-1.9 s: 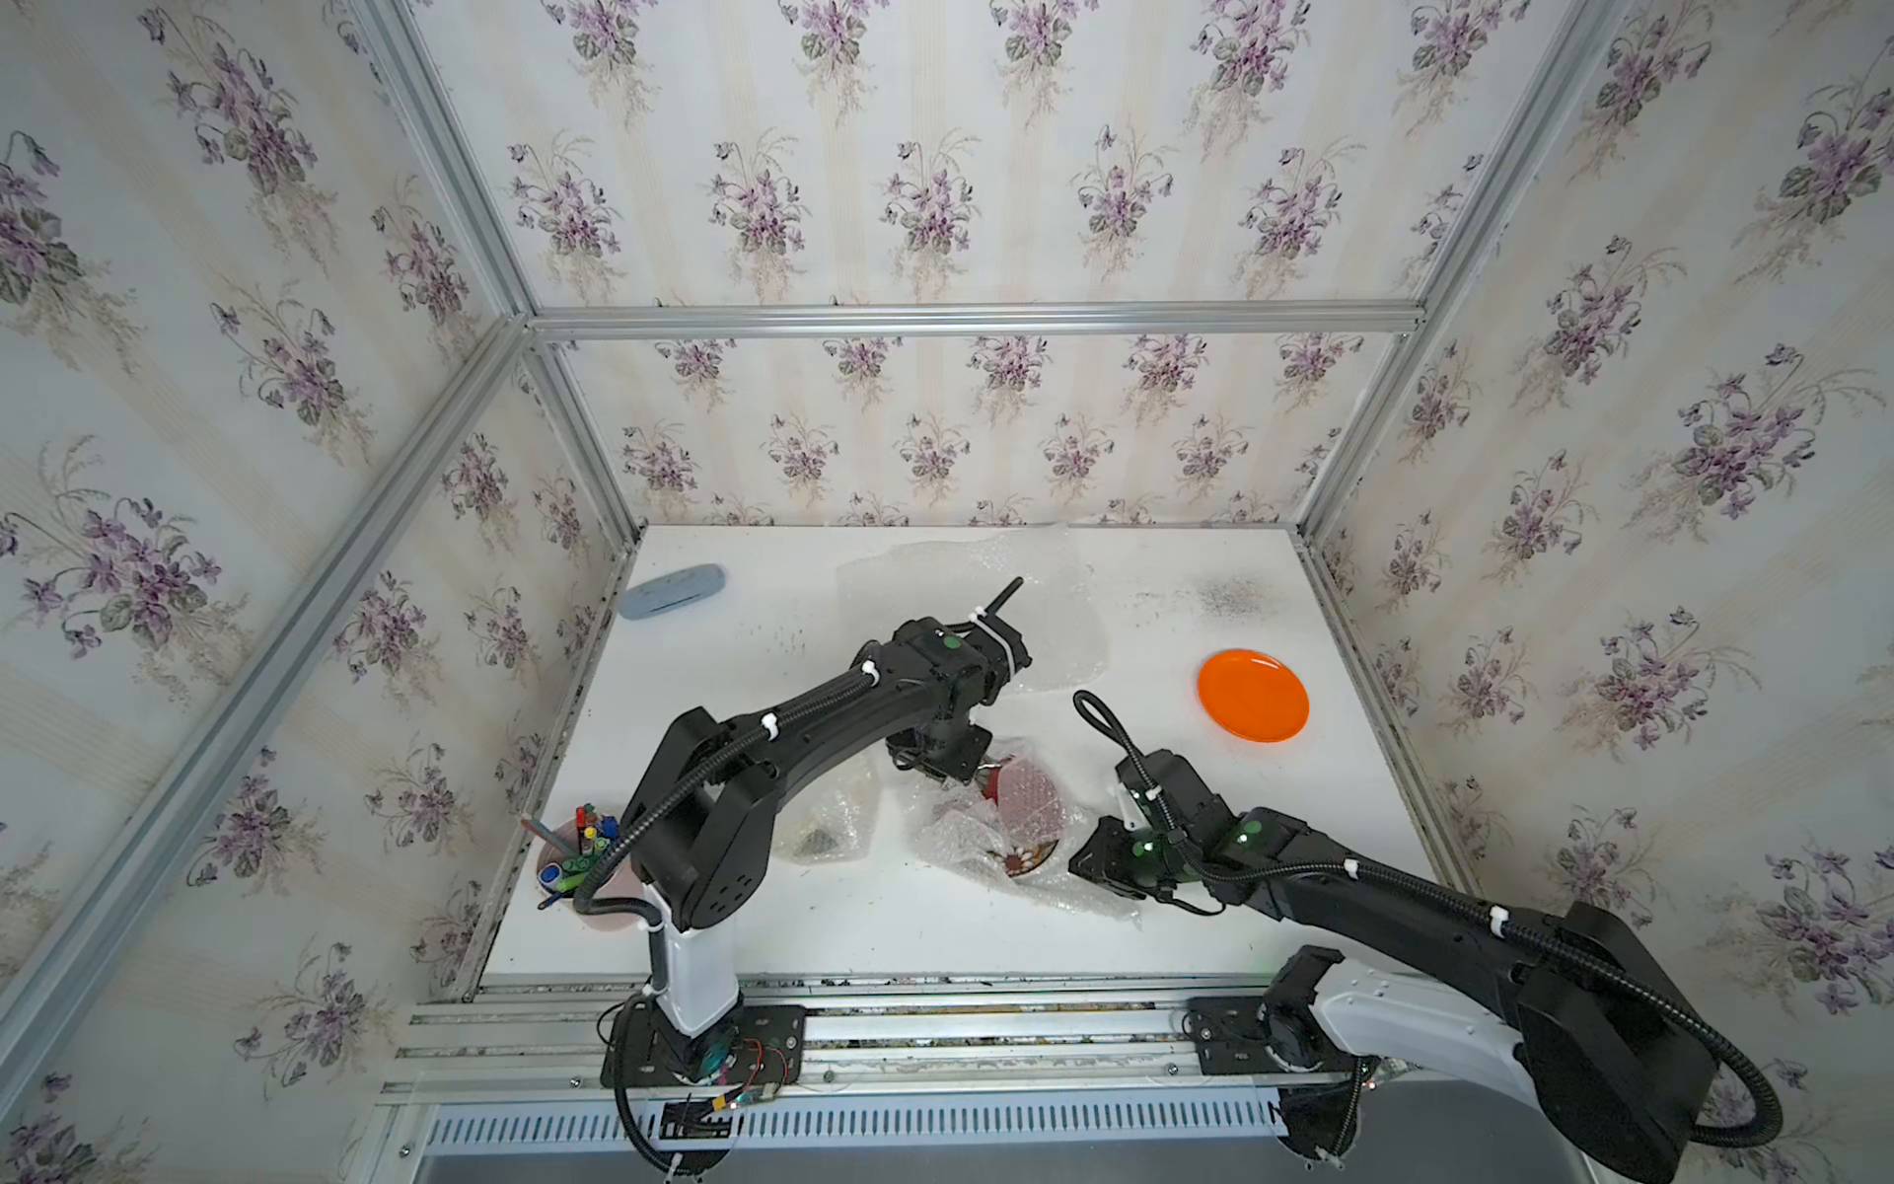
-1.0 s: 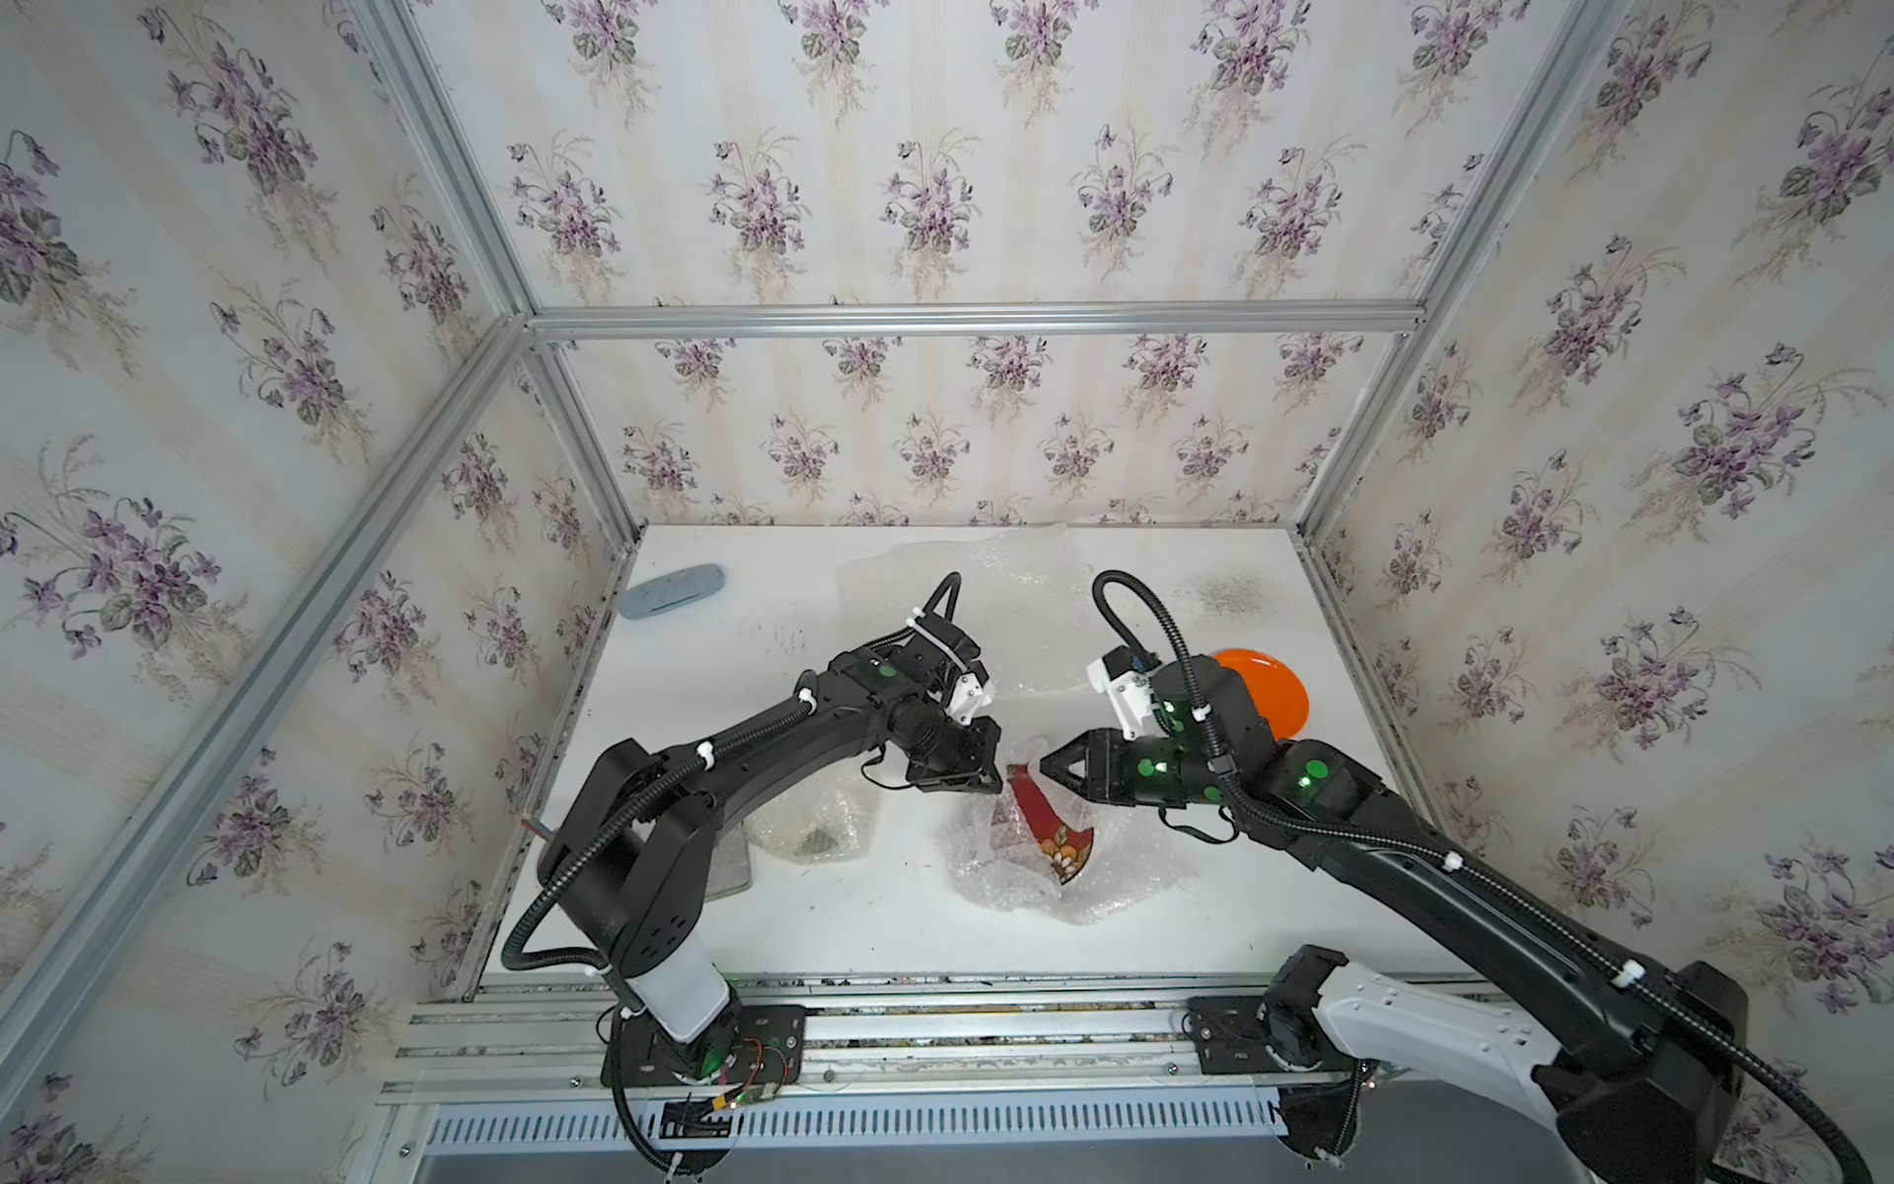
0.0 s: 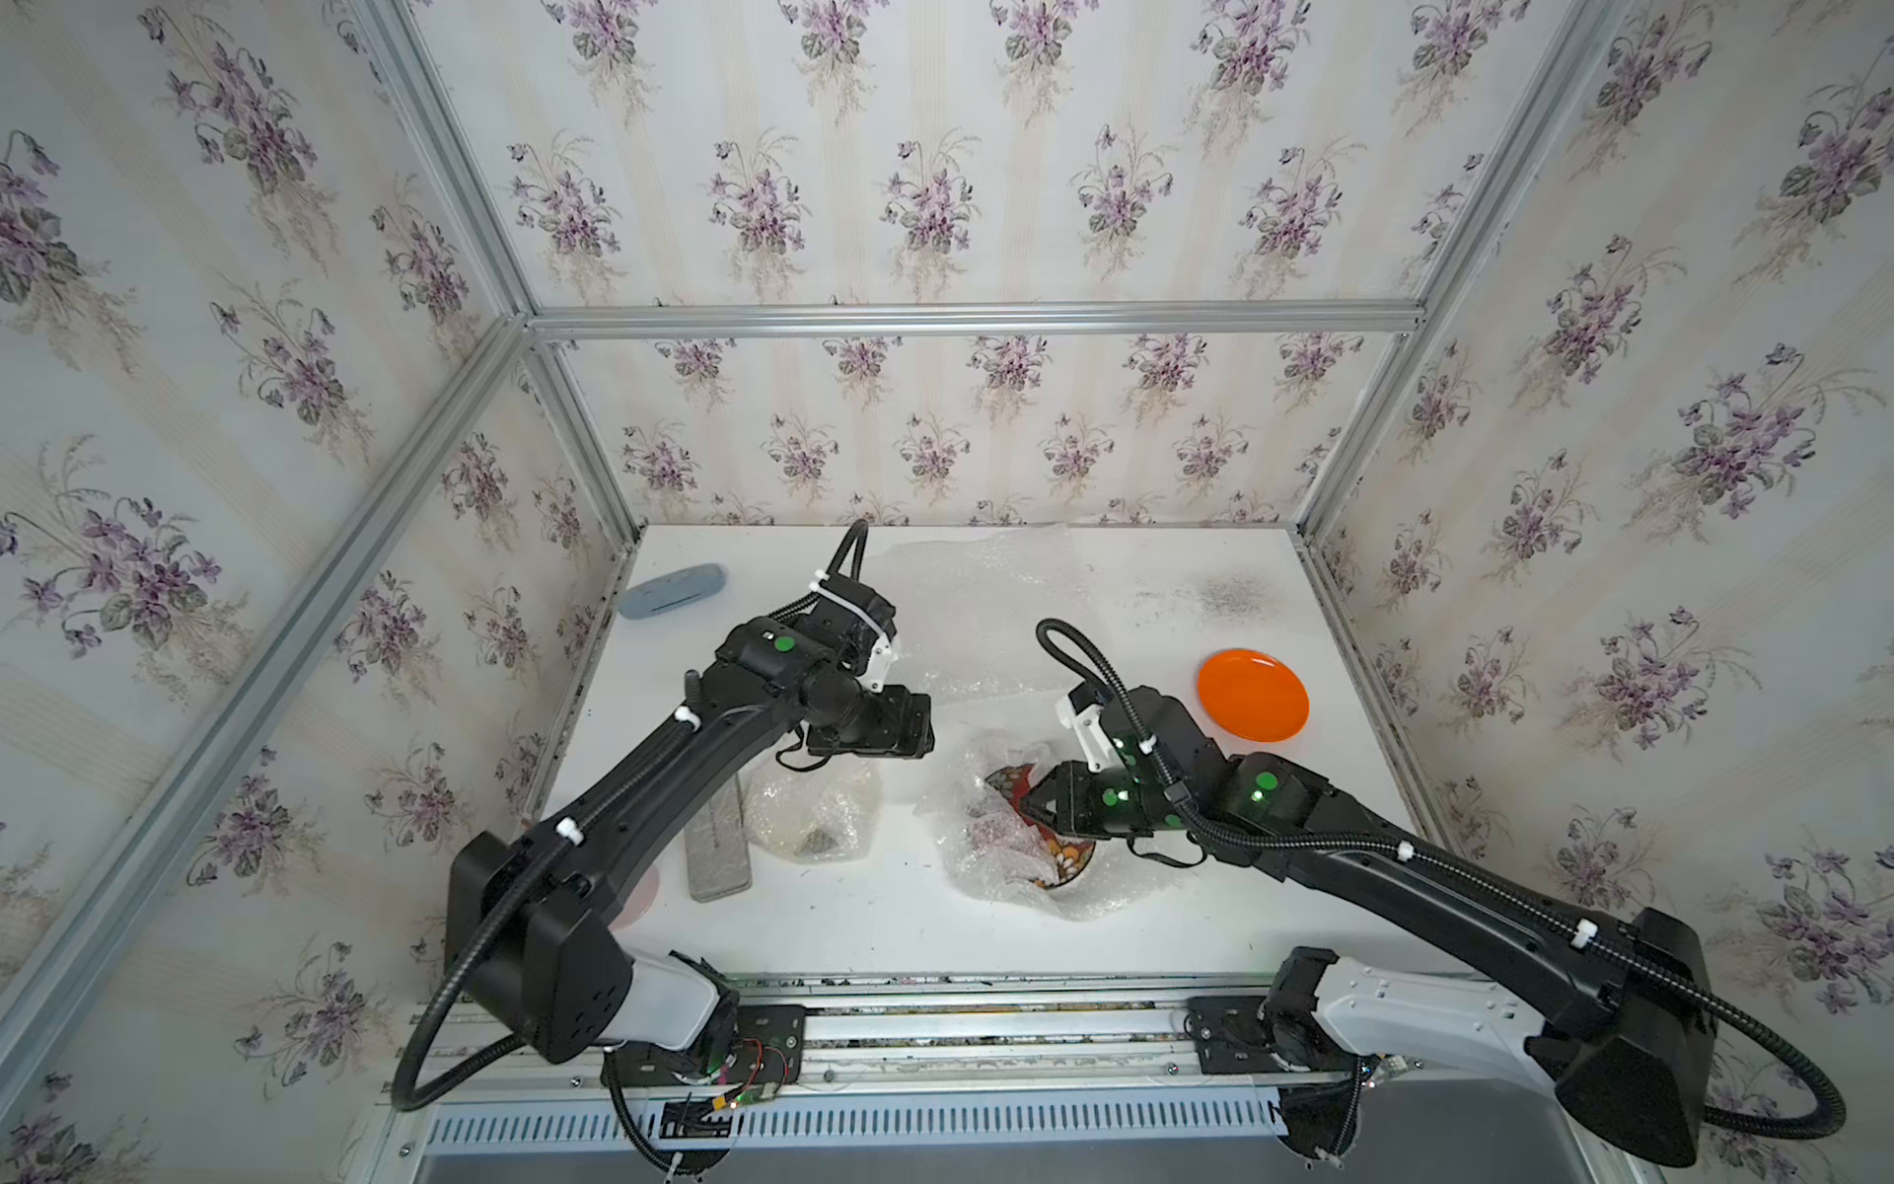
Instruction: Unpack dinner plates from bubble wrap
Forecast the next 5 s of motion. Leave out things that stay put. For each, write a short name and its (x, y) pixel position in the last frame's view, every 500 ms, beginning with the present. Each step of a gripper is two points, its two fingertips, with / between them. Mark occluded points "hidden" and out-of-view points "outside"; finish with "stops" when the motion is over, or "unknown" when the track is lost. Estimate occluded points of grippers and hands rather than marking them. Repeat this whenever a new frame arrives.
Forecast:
robot's left gripper: (866, 744)/(932, 745) (963, 765)/(1025, 770) (1001, 798)/(1056, 804) (953, 804)/(984, 804) (944, 823)/(963, 823) (944, 826)/(964, 826) (949, 819)/(968, 820) (945, 832)/(965, 834) (940, 831)/(961, 834) (934, 748)/(965, 753) (1042, 768)/(1071, 775)
robot's right gripper: (1019, 806)/(1031, 807) (1059, 840)/(1072, 846) (1085, 837)/(1091, 842) (1034, 840)/(1040, 843) (1062, 834)/(1067, 837) (1077, 733)/(1098, 741) (1029, 807)/(1042, 806) (1090, 777)/(1092, 777) (1115, 769)/(1117, 770) (1135, 709)/(1137, 711) (1086, 824)/(1088, 826)

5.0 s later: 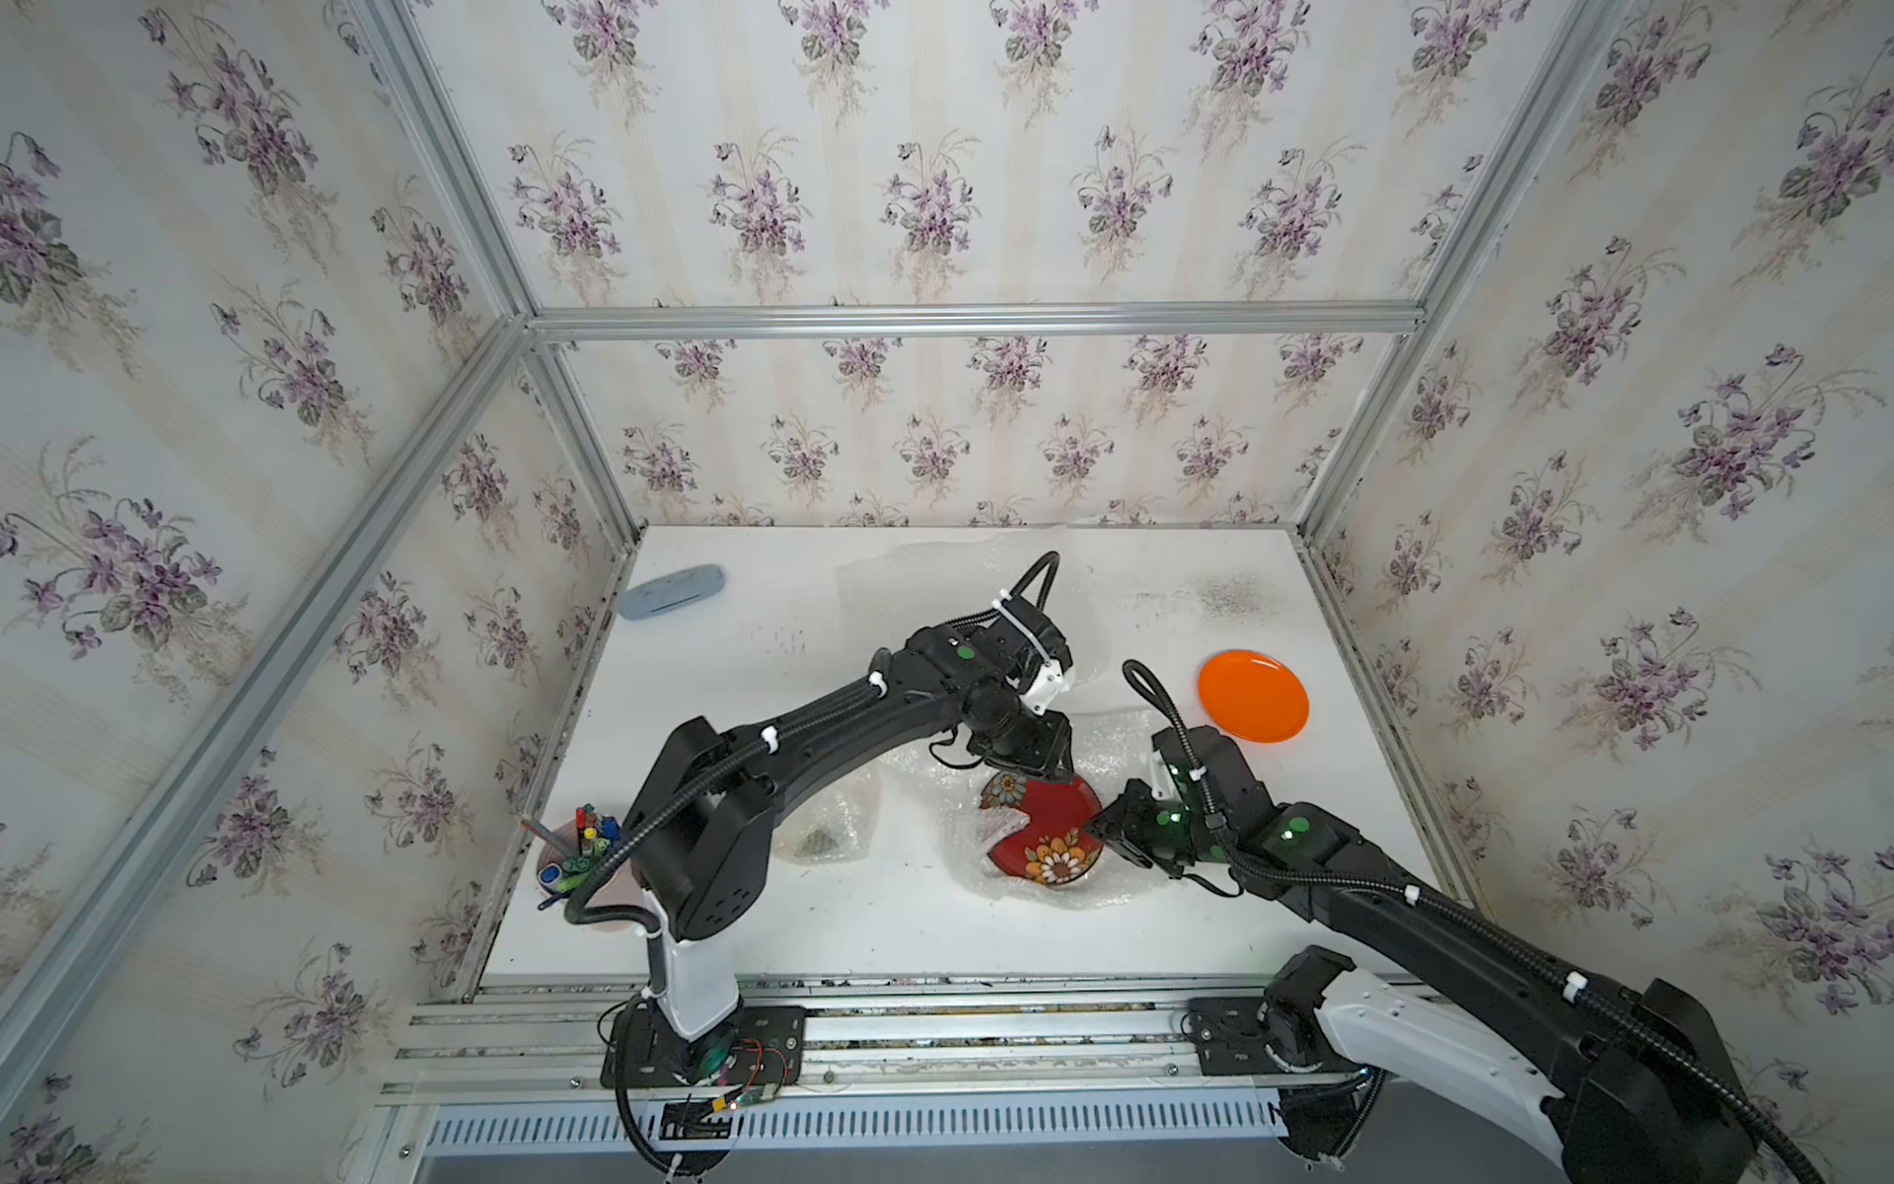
robot's left gripper: (1042, 768)/(1071, 776) (984, 836)/(1008, 845) (906, 899)/(923, 905) (915, 865)/(938, 872) (913, 885)/(929, 890) (900, 901)/(915, 906) (927, 837)/(949, 842) (980, 798)/(994, 799) (942, 804)/(955, 803) (950, 764)/(970, 763) (949, 785)/(971, 784)
robot's right gripper: (1086, 824)/(1088, 826) (1102, 858)/(1104, 860) (1109, 874)/(1110, 876) (1130, 829)/(1132, 830) (1073, 882)/(1074, 883) (1131, 896)/(1132, 896) (1109, 809)/(1109, 810) (1088, 751)/(1089, 751) (1126, 754)/(1127, 755) (1140, 725)/(1141, 726) (1125, 856)/(1127, 857)

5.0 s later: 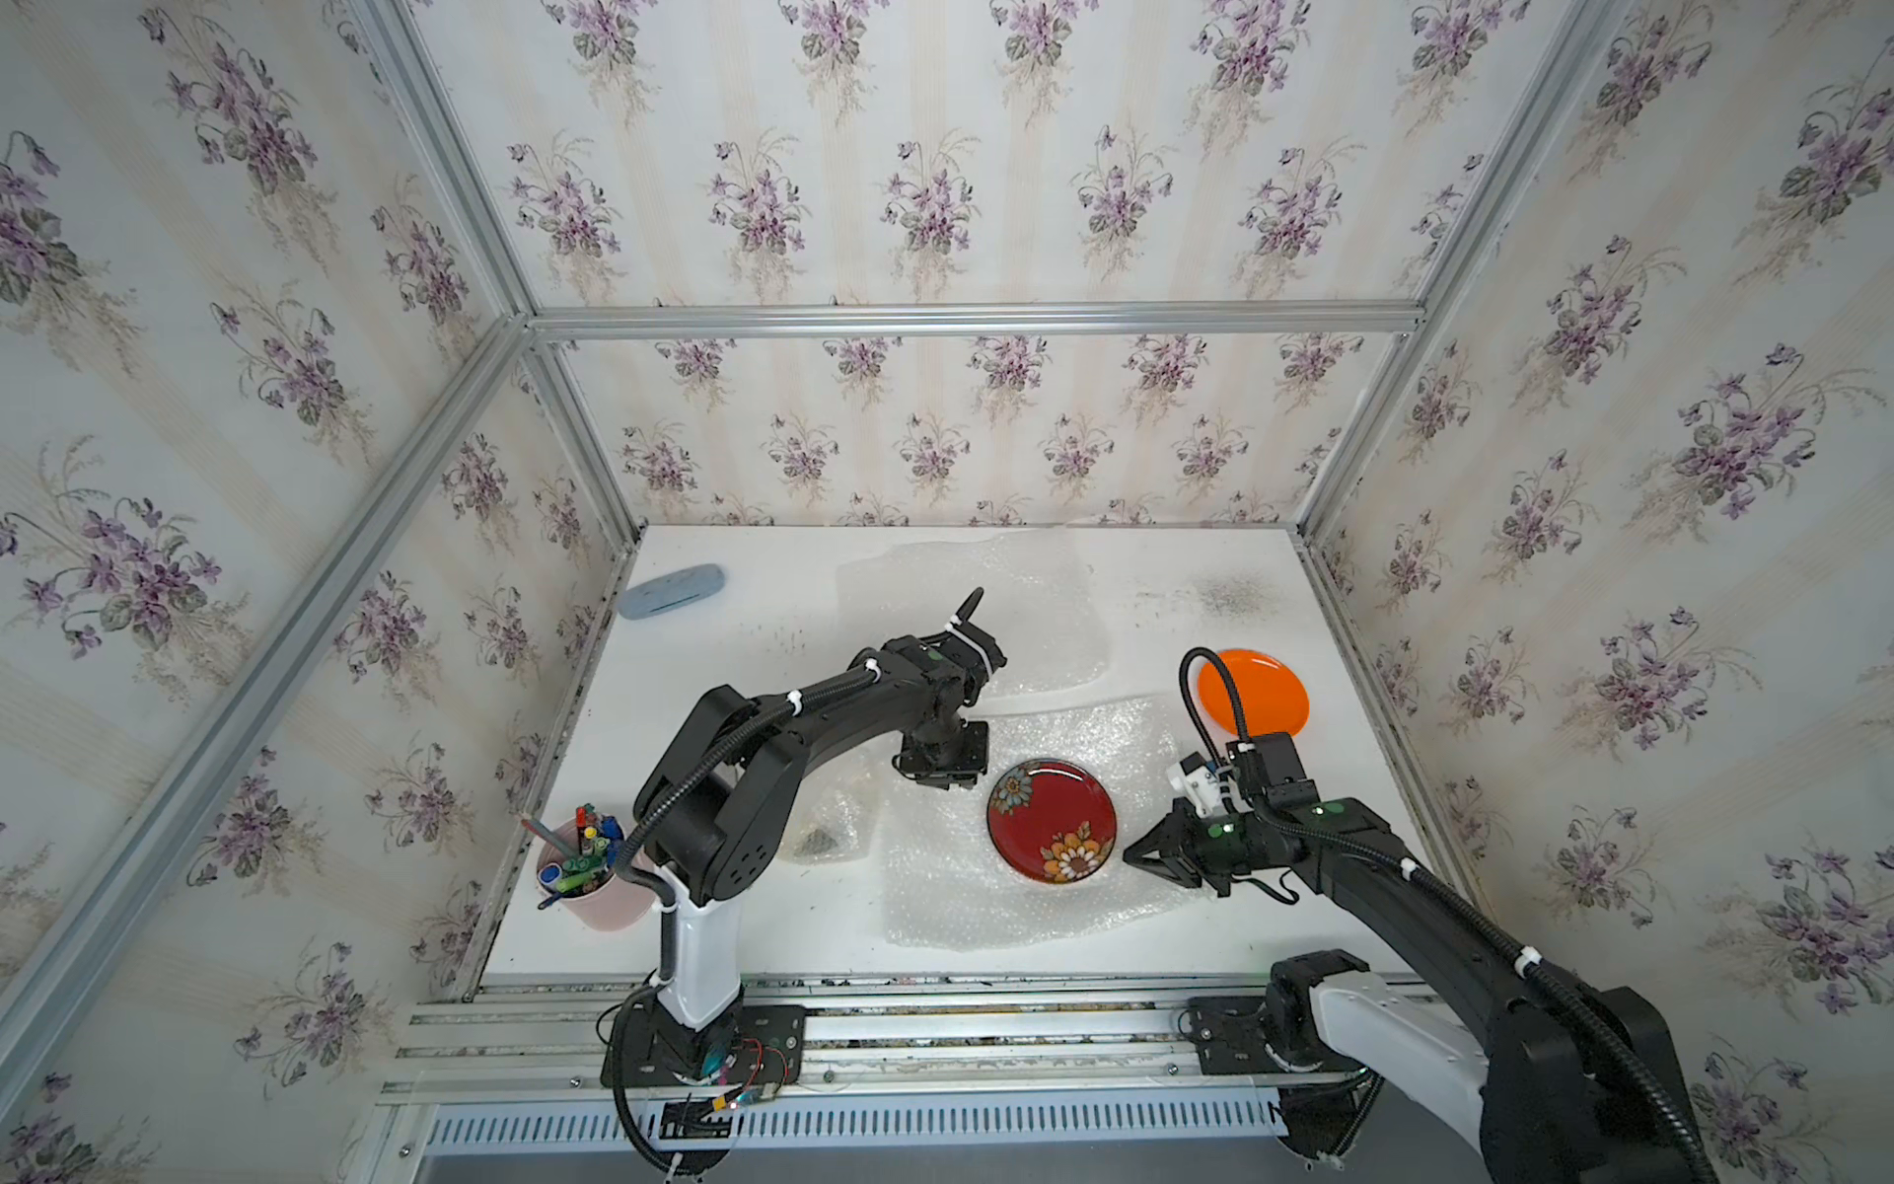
robot's left gripper: (949, 785)/(970, 784) (929, 792)/(950, 793) (951, 763)/(987, 762) (968, 888)/(1007, 893) (933, 919)/(972, 925) (957, 827)/(1010, 828) (974, 807)/(1020, 801) (981, 807)/(1020, 801) (999, 806)/(1015, 803) (1005, 813)/(1028, 810) (989, 802)/(1021, 797)
robot's right gripper: (1125, 856)/(1127, 858) (1143, 887)/(1146, 890) (1128, 801)/(1135, 808) (1130, 873)/(1137, 881) (1122, 889)/(1128, 897) (1128, 797)/(1145, 813) (1112, 807)/(1128, 821) (1106, 813)/(1120, 826) (1099, 817)/(1109, 827) (1109, 809)/(1112, 811) (1129, 781)/(1132, 782)

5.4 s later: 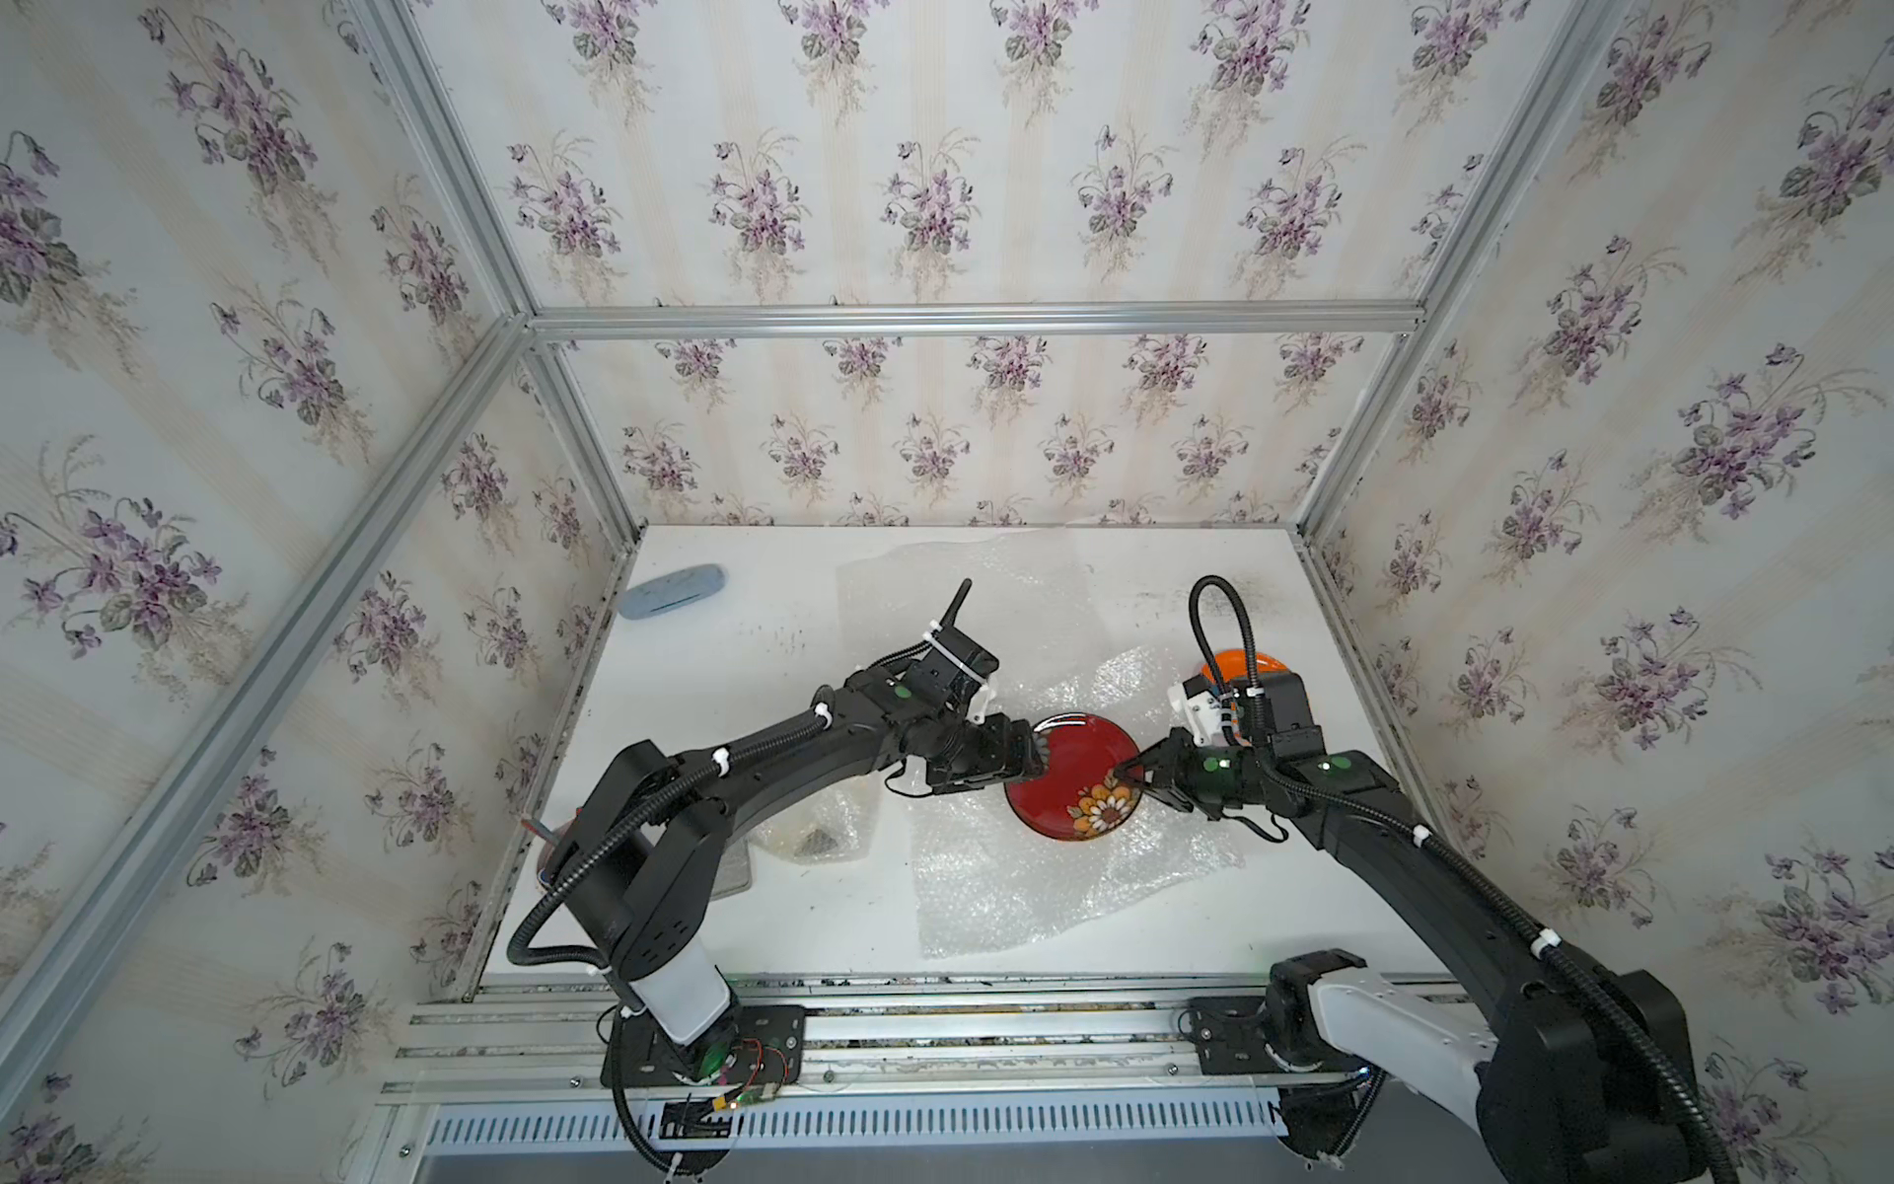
red floral plate: (1074, 776) (1062, 758) (1068, 749) (1077, 740) (1142, 724) (1206, 708) (1237, 703) (1252, 696) stops
robot's left gripper: (985, 782)/(1041, 770) (1018, 763)/(1052, 747) (1032, 748)/(1047, 739) (1040, 729)/(1050, 723) (1118, 686)/(1125, 682) (1201, 694)/(1209, 689) (1206, 698)/(1218, 686) (1210, 686)/(1231, 663) (1213, 697)/(1231, 676) (1199, 658)/(1230, 629) (1089, 649)/(1129, 620)
robot's right gripper: (1117, 772)/(1120, 773) (1106, 757)/(1108, 759) (1106, 753)/(1109, 756) (1124, 740)/(1140, 755) (1170, 716)/(1192, 731) (1175, 703)/(1195, 718) (1172, 714)/(1191, 730) (1172, 715)/(1190, 730) (1171, 717)/(1190, 732) (1171, 703)/(1190, 717) (1169, 699)/(1186, 713)

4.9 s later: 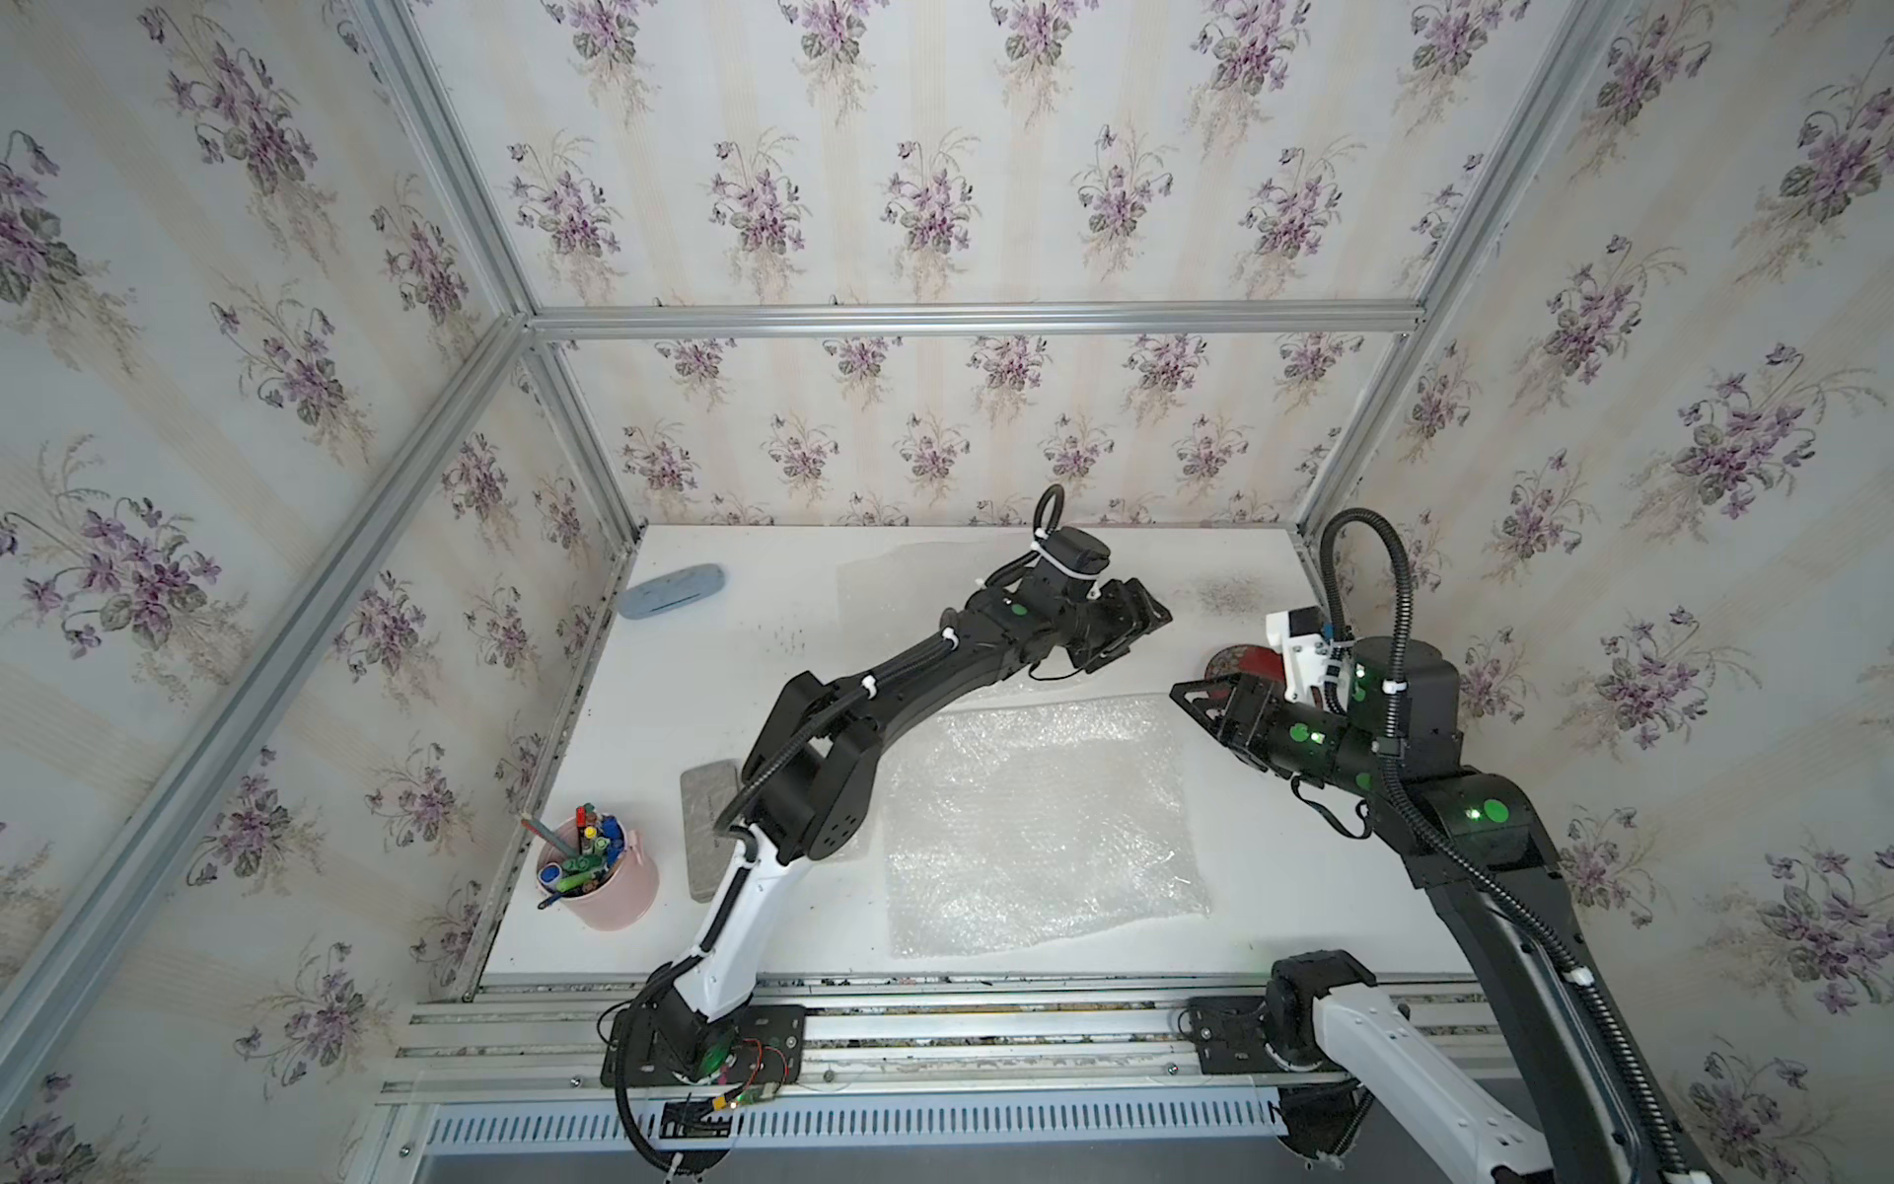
bubble wrap sheet: (1042, 823) (1042, 823) (1042, 822) (1049, 818) (1069, 811) (1090, 811) stops
robot's left gripper: (1128, 643)/(1167, 614) (985, 721)/(1033, 698) (942, 855)/(996, 836) (944, 839)/(1001, 819) (945, 783)/(1011, 758) (892, 737)/(955, 704) (867, 714)/(927, 677) (946, 744)/(1011, 719) (977, 796)/(1041, 770) (940, 791)/(1009, 778) (934, 816)/(1002, 810)
robot's right gripper: (1173, 691)/(1191, 705) (1115, 776)/(1132, 793) (1085, 847)/(1103, 864) (1128, 835)/(1145, 855) (1104, 795)/(1120, 812) (1092, 802)/(1106, 822) (1128, 768)/(1139, 786) (1104, 779)/(1114, 796) (1104, 793)/(1116, 811) (1177, 755)/(1219, 785) (1177, 791)/(1230, 833)

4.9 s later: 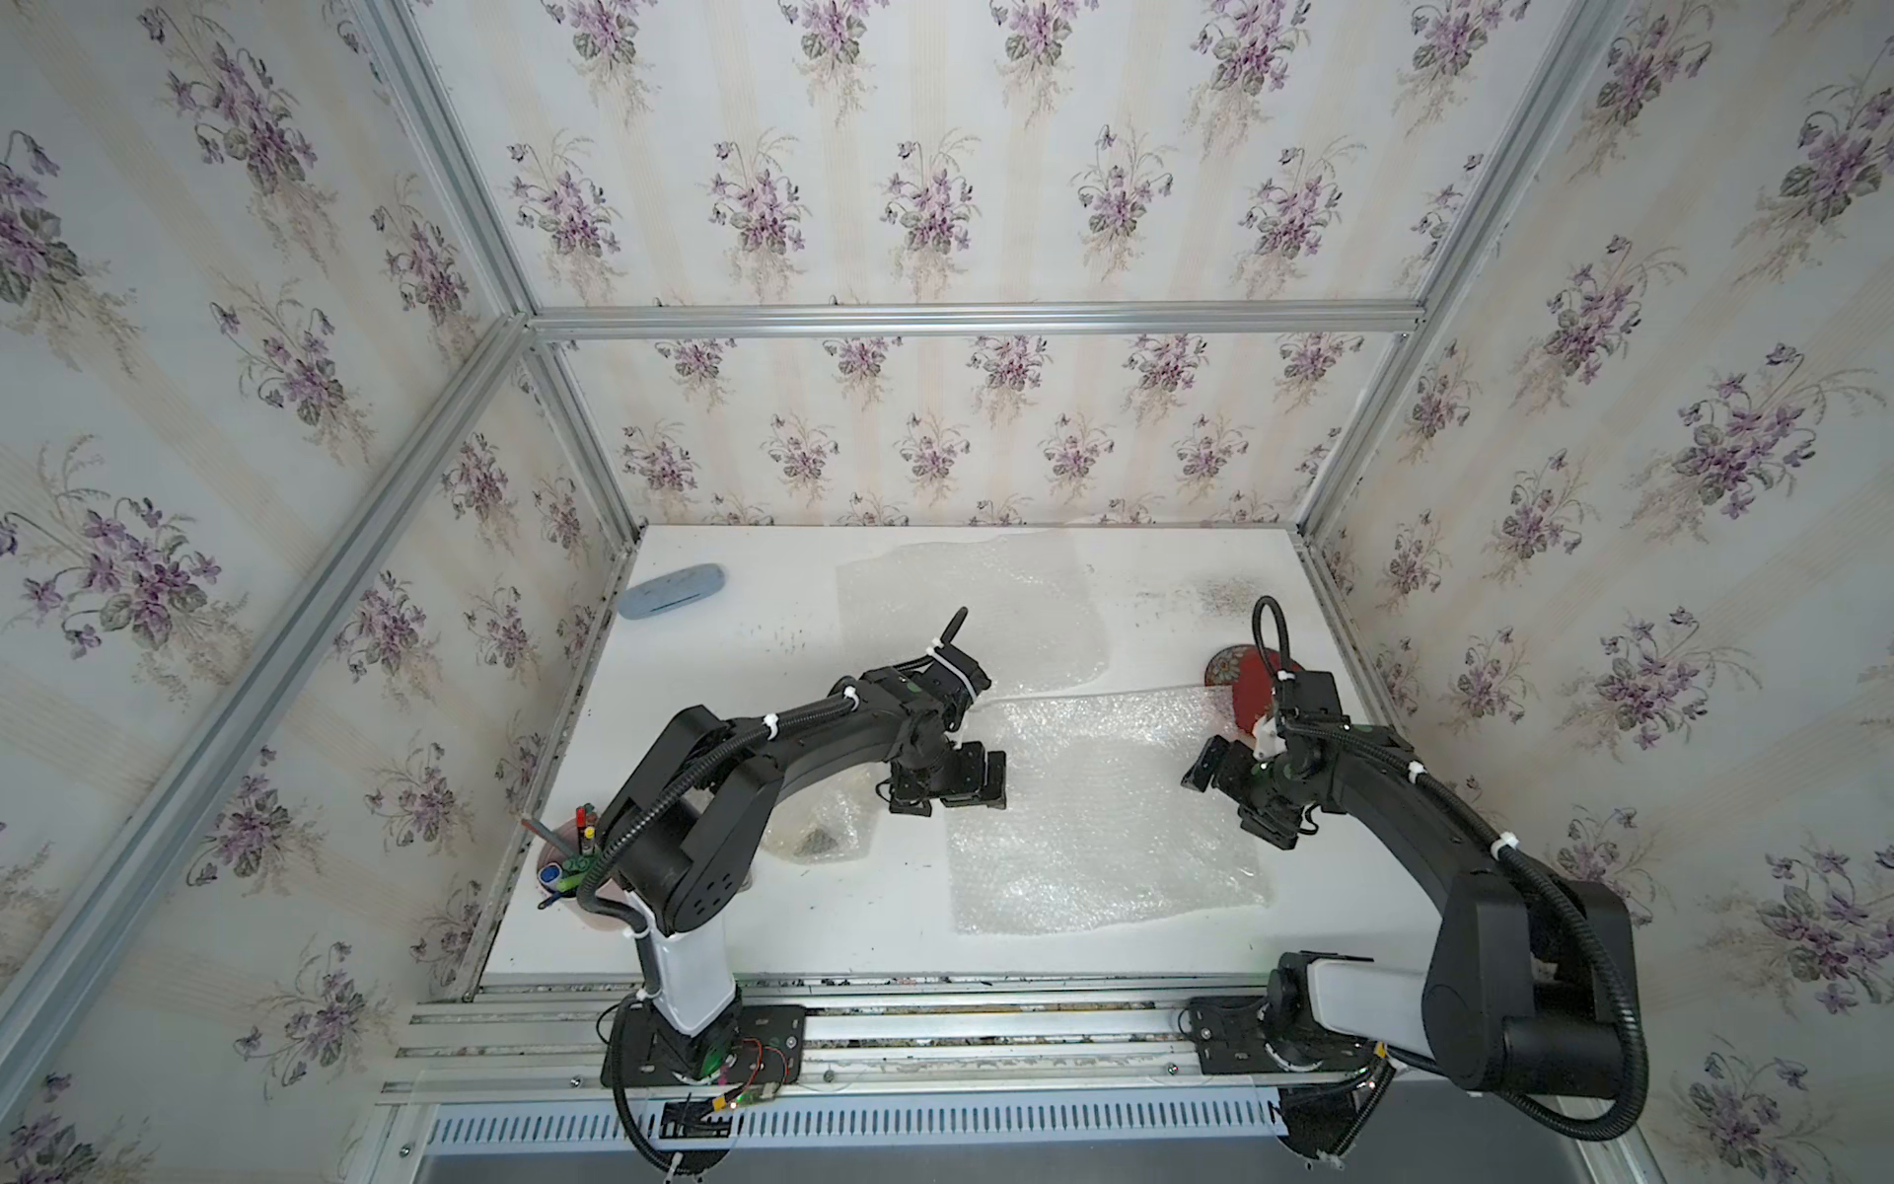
bubble wrap sheet: (1101, 811) (1081, 791) (1042, 718) (1002, 644) (966, 593) (940, 627) (938, 648) (947, 658) stops
robot's left gripper: (934, 811)/(1004, 805) (966, 824)/(995, 821) (1019, 695)/(1022, 695) (946, 538)/(947, 537) (903, 568)/(905, 567) (894, 582)/(896, 581) (918, 628)/(925, 621) (845, 702)/(902, 651) (829, 719)/(893, 679) (830, 700)/(891, 668) (848, 682)/(907, 653)
robot's right gripper: (1184, 782)/(1240, 823) (1147, 784)/(1185, 829) (1157, 781)/(1197, 826) (1167, 791)/(1207, 837) (1174, 793)/(1212, 842) (1168, 799)/(1204, 847) (1157, 796)/(1191, 840) (1147, 797)/(1186, 836) stops

